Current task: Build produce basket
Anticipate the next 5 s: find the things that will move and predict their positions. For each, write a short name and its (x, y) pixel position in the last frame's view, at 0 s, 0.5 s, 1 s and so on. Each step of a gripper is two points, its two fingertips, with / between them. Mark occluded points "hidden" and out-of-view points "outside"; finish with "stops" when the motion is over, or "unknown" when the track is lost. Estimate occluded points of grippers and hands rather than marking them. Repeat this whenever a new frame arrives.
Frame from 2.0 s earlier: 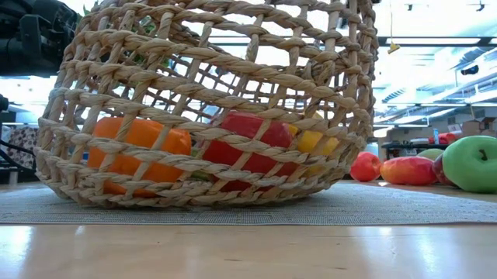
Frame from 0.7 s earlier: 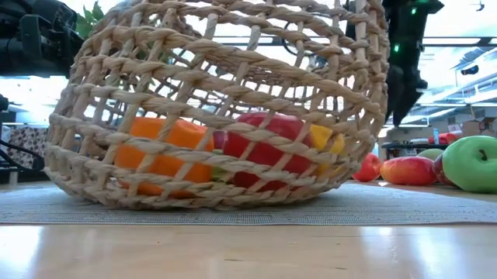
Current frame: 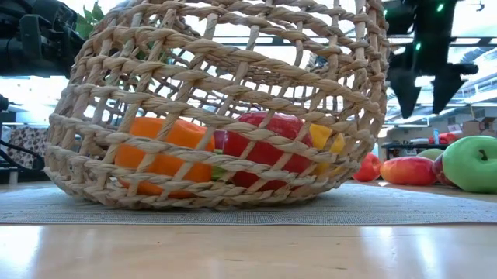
bright red apple: (365, 167) (365, 167) (365, 167) (363, 162) (354, 139) (345, 115) hidden hidden hidden hidden hidden
robot's right gripper: (407, 120)/(436, 115) (380, 148)/(405, 145) (356, 141)/(376, 138) (340, 148)/(359, 145) (346, 172)/(366, 167) (334, 134)/(352, 136) outside/(314, 26) outside outside (246, 12)/outside (243, 4)/outside

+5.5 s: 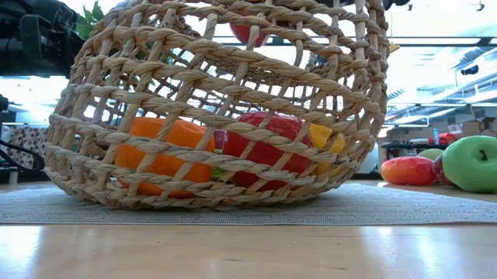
woven basket: (221, 99) (221, 99) (221, 99) (221, 99) (221, 99) (221, 99) (221, 99) (221, 99) (220, 99) (211, 99) (196, 98)
orange bell pepper: (165, 158) (165, 158) (165, 158) (165, 158) (165, 158) (165, 158) (165, 158) (165, 158) (164, 158) (160, 158) (151, 157)
red bell pepper: (267, 152) (267, 152) (267, 152) (267, 152) (267, 152) (274, 145) (293, 134) (293, 133) (292, 133) (288, 133) (280, 132)
bright red apple: (252, 22) (255, 26) (258, 31) (263, 36) (276, 45) (243, 130) (245, 153) (245, 153) (244, 153) (239, 153) (231, 153)
robot's right gripper: (241, 3)/(247, 17) outside/(247, 33) (241, 5)/(251, 47) (248, 5)/(249, 36) (268, 9)/(257, 49) (271, 7)/(259, 51) outside (322, 64)/(326, 79) (298, 107)/(311, 117) (278, 121)/(289, 131) (257, 145)/(269, 150)

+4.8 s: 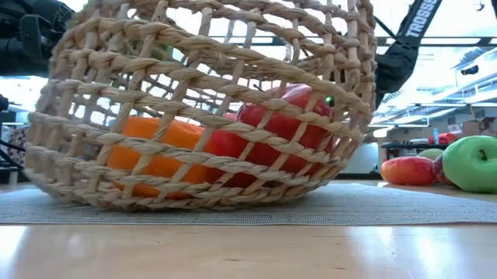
woven basket: (206, 98) (195, 99) stops
crimson round fruit: hidden hidden hidden hidden hidden hidden hidden (252, 10) (235, 24) (228, 75) (223, 112)
robot's right gripper: (258, 129)/(270, 137) (259, 152)/(270, 156) (263, 152)/(273, 156) (276, 51)/(284, 65) outside outside outside outside (228, 23)/outside (202, 70)/(208, 54) outside

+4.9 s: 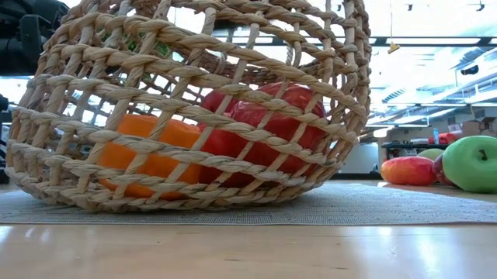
green apple: (474, 164) (474, 164) (474, 164) (474, 164) (474, 164) (472, 164) (470, 164) (453, 142) (424, 100) (368, 22) hidden
robot's right gripper: (210, 29)/(226, 25) outside/(295, 12) (335, 42)/(344, 60) (379, 96)/(388, 109) (454, 126)/(476, 122) (469, 142)/(476, 134) (465, 160)/(475, 150) (467, 157)/(474, 150) (423, 94)/(432, 96) outside outside

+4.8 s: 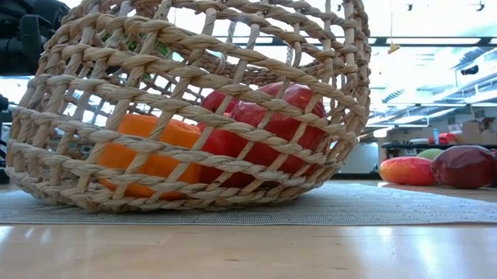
robot's right gripper: outside outside outside outside (235, 2)/outside (226, 46)/(233, 44) outside (367, 85)/(383, 85) (384, 140)/(406, 135) (381, 166)/(400, 159) (393, 182)/(405, 173)

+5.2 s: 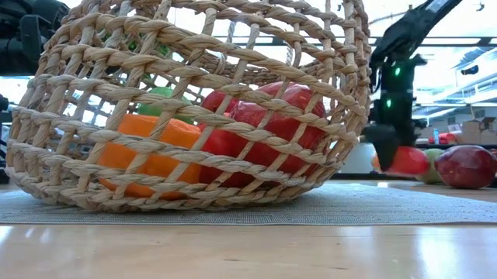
red-orange mango: (401, 161) (340, 12) hidden hidden hidden hidden hidden hidden (198, 53) (145, 99) (91, 146)
robot's right gripper: (384, 170)/(397, 165) (321, 1)/(329, 24) outside outside outside outside outside outside (206, 29)/(216, 58) (203, 23)/(219, 58) (280, 6)/(292, 27)

